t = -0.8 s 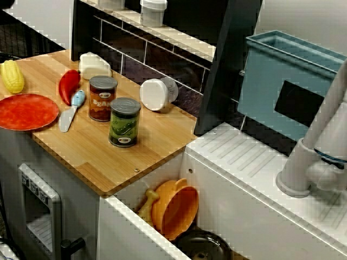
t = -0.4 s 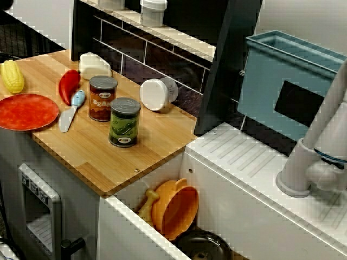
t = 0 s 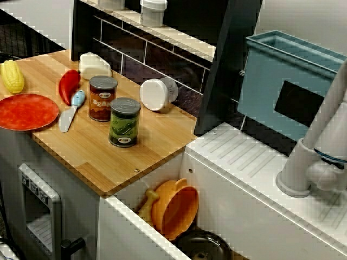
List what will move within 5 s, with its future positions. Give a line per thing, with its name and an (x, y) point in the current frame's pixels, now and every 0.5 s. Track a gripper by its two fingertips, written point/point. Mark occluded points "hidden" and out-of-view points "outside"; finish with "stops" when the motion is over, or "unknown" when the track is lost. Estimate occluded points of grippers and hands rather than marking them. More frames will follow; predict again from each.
black robot gripper: outside outside outside outside outside outside (34, 89)/(8, 69) (31, 88)/(6, 69) (28, 87)/(4, 69) (24, 87)/(1, 69) (23, 89)/(3, 70)

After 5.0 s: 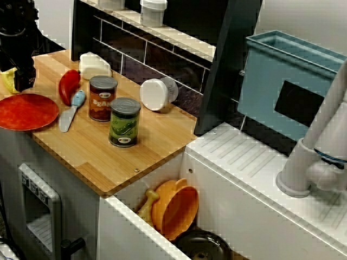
black robot gripper: (23, 89)/(3, 70) (21, 91)/(1, 73) (21, 80)/(2, 62) (18, 68)/(1, 57) (16, 56)/(0, 52) (22, 60)/(0, 57) (28, 64)/(0, 61) (33, 68)/(1, 65) (34, 70)/(2, 66) (33, 72)/(2, 67) (31, 73)/(1, 67)

